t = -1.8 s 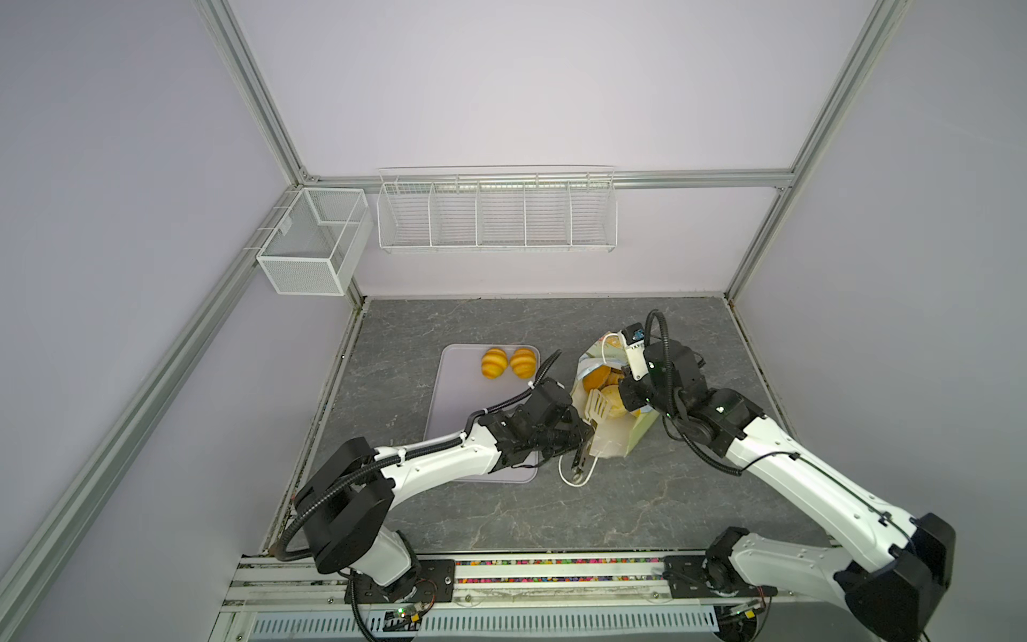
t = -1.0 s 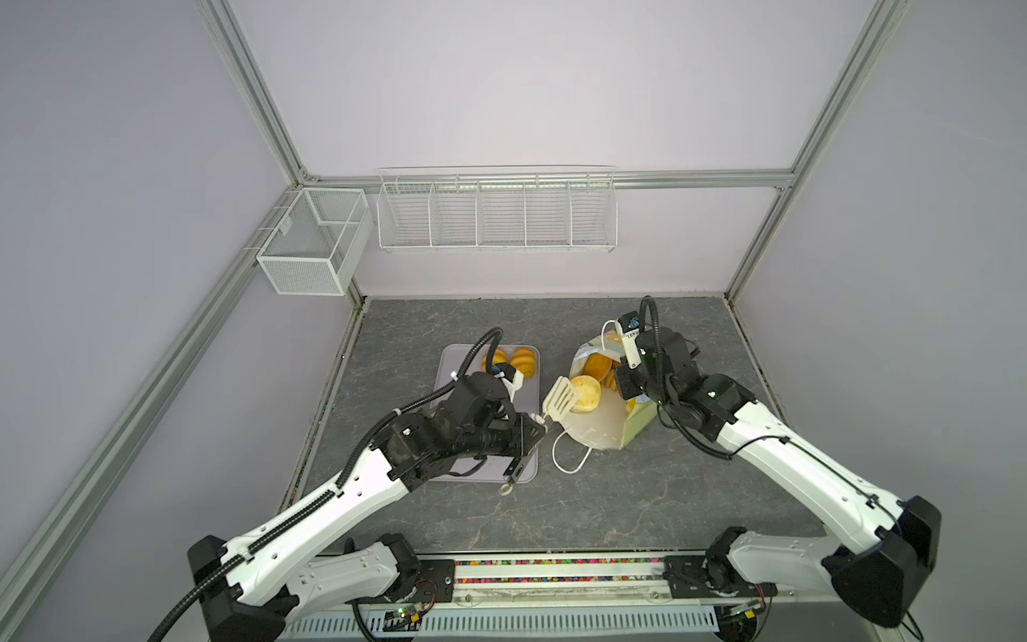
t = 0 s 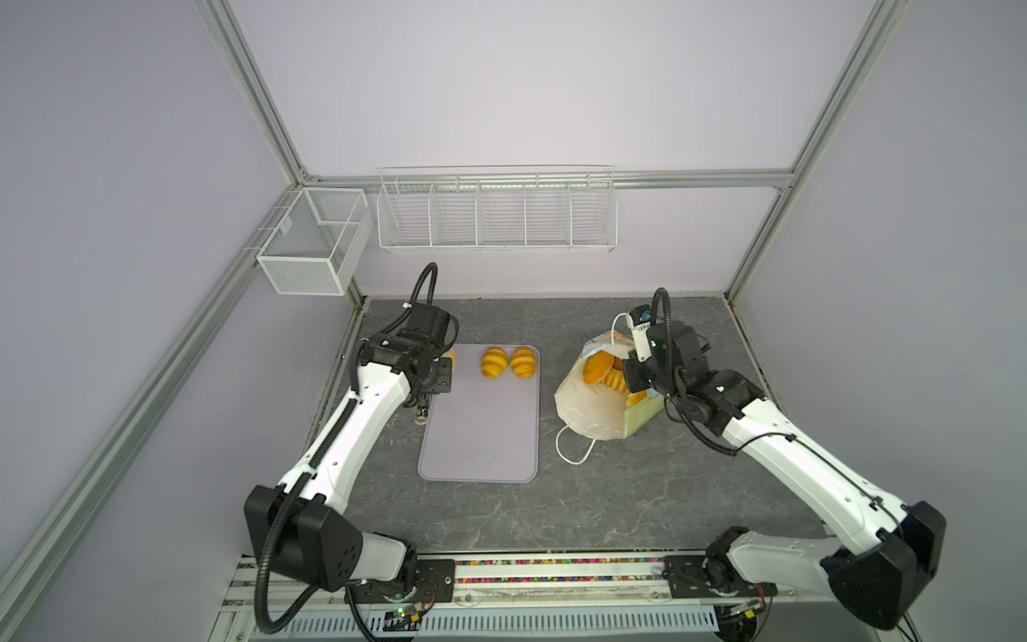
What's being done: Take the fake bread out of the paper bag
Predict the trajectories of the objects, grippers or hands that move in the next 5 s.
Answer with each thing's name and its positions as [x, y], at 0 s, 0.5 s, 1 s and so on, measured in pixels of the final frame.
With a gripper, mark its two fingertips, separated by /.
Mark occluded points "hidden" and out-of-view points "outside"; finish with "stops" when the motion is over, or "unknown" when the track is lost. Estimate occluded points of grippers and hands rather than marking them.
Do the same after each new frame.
tongs with white slotted tips: [433, 385] [449, 379] [459, 382] [468, 388] [475, 395] [474, 391] [477, 376] [490, 372] [567, 410] [593, 443] [604, 420]
left gripper: [428, 382]/[441, 387] [444, 375]/[457, 381] [455, 378]/[468, 384] [464, 386]/[477, 392] [472, 393]/[485, 400] [470, 390]/[483, 397] [473, 378]/[486, 384] [483, 375]/[496, 383] [560, 410]/[572, 418] [590, 440]/[602, 445] [599, 417]/[612, 422]

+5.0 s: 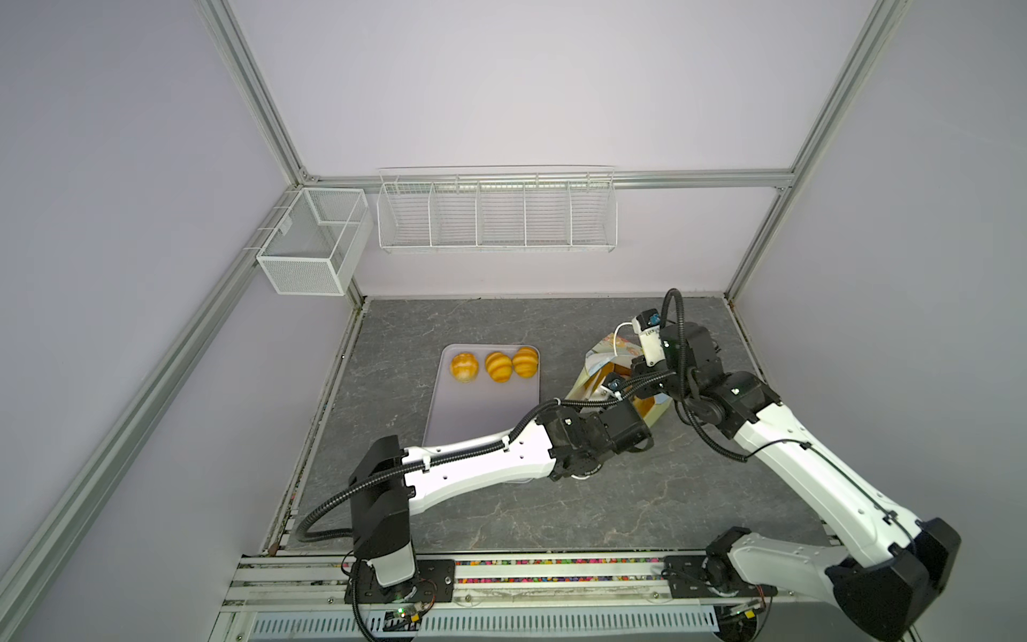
tongs with white slotted tips: [603, 421] [607, 417] [607, 411] [605, 411] [599, 416] [599, 416] [597, 418] [593, 430] [590, 432] [585, 428] [582, 426]
left gripper: [599, 417]/[611, 422] [602, 414]/[615, 419] [602, 411]/[615, 416] [600, 411]/[613, 416] [594, 412]/[607, 419] [594, 414]/[607, 420] [592, 418]/[605, 425] [588, 430]/[601, 435] [585, 432]/[598, 437] [581, 428]/[593, 433] [577, 425]/[589, 432]

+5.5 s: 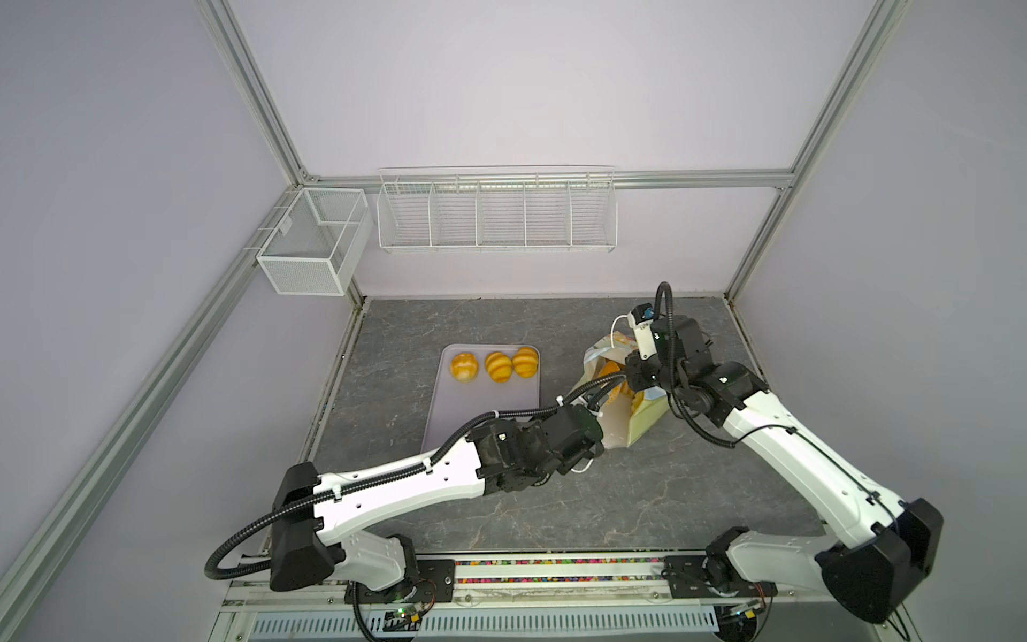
tongs with white slotted tips: [579, 424] [546, 425] [509, 423] [488, 428] [498, 425] [503, 424] [500, 426] [493, 429] [477, 436] [478, 427] [509, 410]
oval bread roll: [607, 377] [589, 371] [546, 368] [514, 383] [524, 385] [530, 389] [527, 392] [522, 393] stops
left gripper: [573, 422]/[584, 430] [539, 424]/[548, 433] [501, 422]/[511, 429] [482, 424]/[491, 431] [491, 422]/[499, 429] [495, 421]/[503, 429] [490, 423]/[498, 431] [485, 424]/[493, 432] [472, 430]/[483, 435] [471, 423]/[482, 430] [504, 405]/[513, 414]

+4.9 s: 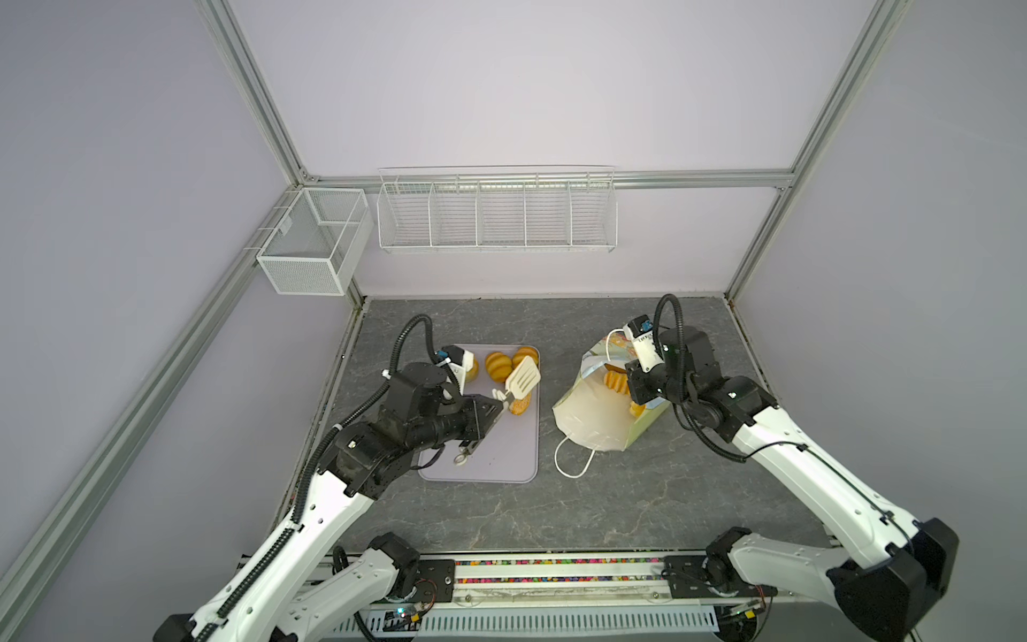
tongs with white slotted tips: [499, 408] [548, 419] [589, 420] [599, 415] [604, 412] [603, 411] [602, 412] stops
left gripper: [494, 403]/[502, 412] [544, 414]/[554, 422] [586, 416]/[597, 422] [594, 412]/[606, 417] [599, 409]/[611, 413] stops

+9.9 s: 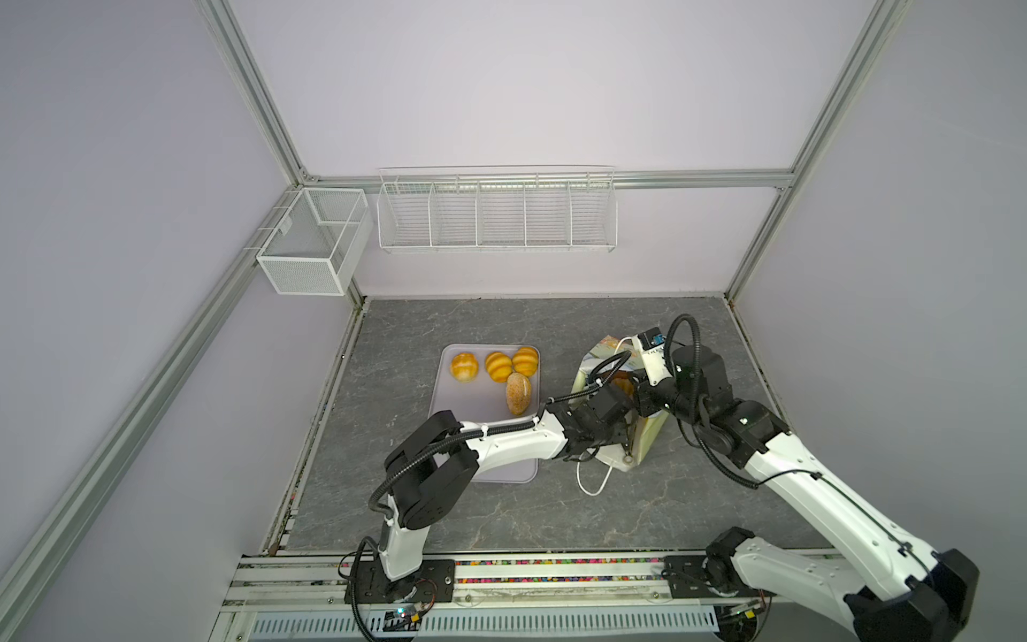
tongs with white slotted tips: [621, 416] [619, 421] [619, 427] [623, 424] [623, 425] [623, 425] [620, 423] [612, 422] [604, 423] [598, 425] [592, 428]
left gripper: [615, 414]/[627, 416] [613, 421]/[625, 423] [613, 429]/[626, 430] [618, 424]/[631, 425] [618, 425]/[631, 426] [618, 424]/[631, 426] [615, 421]/[628, 424] [607, 421]/[620, 424] [599, 423]/[611, 426] [592, 425]/[605, 428] [587, 426]/[599, 431]

